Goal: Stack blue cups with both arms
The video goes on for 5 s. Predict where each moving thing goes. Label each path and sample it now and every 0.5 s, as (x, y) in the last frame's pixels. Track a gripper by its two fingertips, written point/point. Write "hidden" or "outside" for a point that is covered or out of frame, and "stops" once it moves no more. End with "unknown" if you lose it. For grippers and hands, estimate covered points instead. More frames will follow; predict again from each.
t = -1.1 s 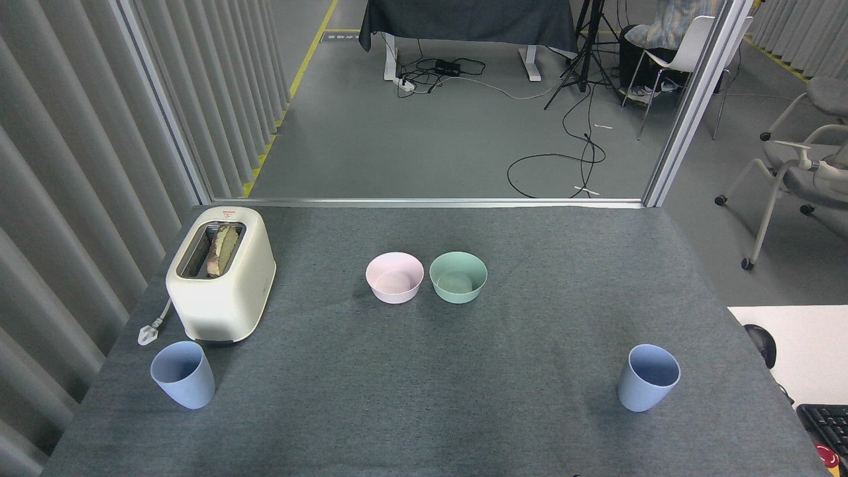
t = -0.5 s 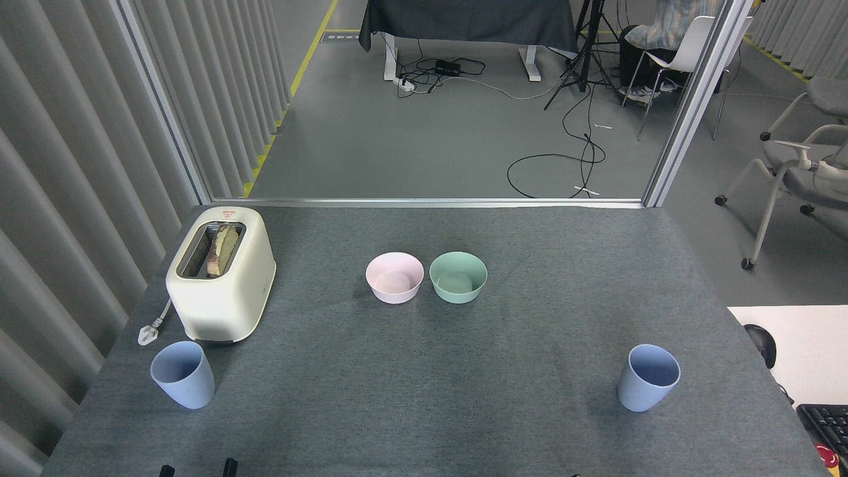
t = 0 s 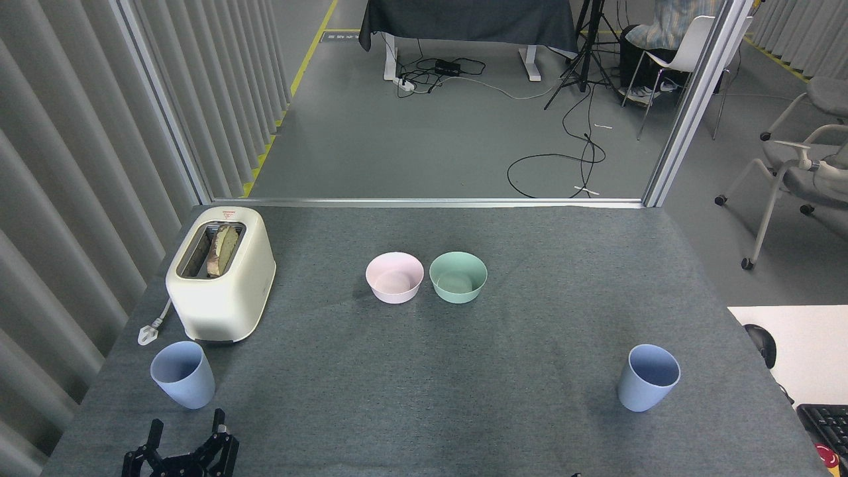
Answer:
blue cup: (184, 375) (184, 375) (189, 369) (201, 361) (264, 371) (350, 408) (391, 451) (387, 452) (383, 444) stops
robot's left gripper: (163, 422)/(220, 412) (166, 398)/(221, 388) (172, 382)/(225, 372) (200, 360)/(223, 356) (257, 359)/(278, 361) (369, 424)/(387, 437) (372, 440)/outside (370, 445)/outside (340, 451)/outside (281, 461)/outside (162, 421)/(219, 418)
robot's right gripper: (638, 475)/(577, 471) (638, 475)/(577, 471) (639, 475)/(578, 471) (639, 475)/(578, 471) outside/(578, 473) (639, 476)/(578, 471) (640, 475)/(579, 470) (640, 475)/(579, 470) (638, 473)/(577, 469) (636, 465)/(575, 460) (643, 461)/(581, 453)

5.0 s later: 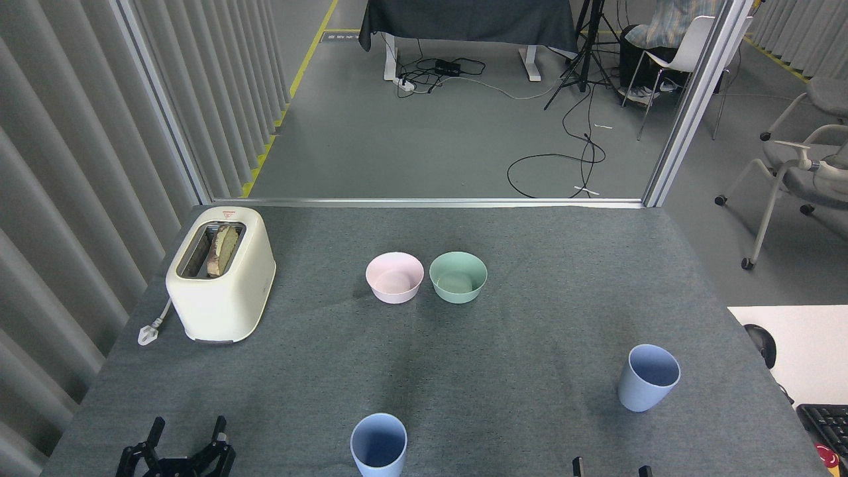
blue cup: (648, 378) (648, 378) (648, 378) (647, 373) (652, 373) (642, 367) (562, 359) (385, 397) (390, 413) (380, 424) (379, 428)
robot's left gripper: (163, 421)/(220, 419) (146, 414)/(203, 408) (145, 415)/(202, 408) (146, 413)/(203, 407) (148, 413)/(205, 407) stops
robot's right gripper: (643, 461)/(581, 453) (684, 430)/(623, 416) (665, 392)/(609, 381) (668, 384)/(613, 371) (682, 384)/(628, 371) (653, 366)/(633, 362) (557, 339)/(537, 343) (377, 387)/(356, 402) (397, 398)/(376, 411) (388, 410)/(365, 424) (408, 402)/(351, 439)

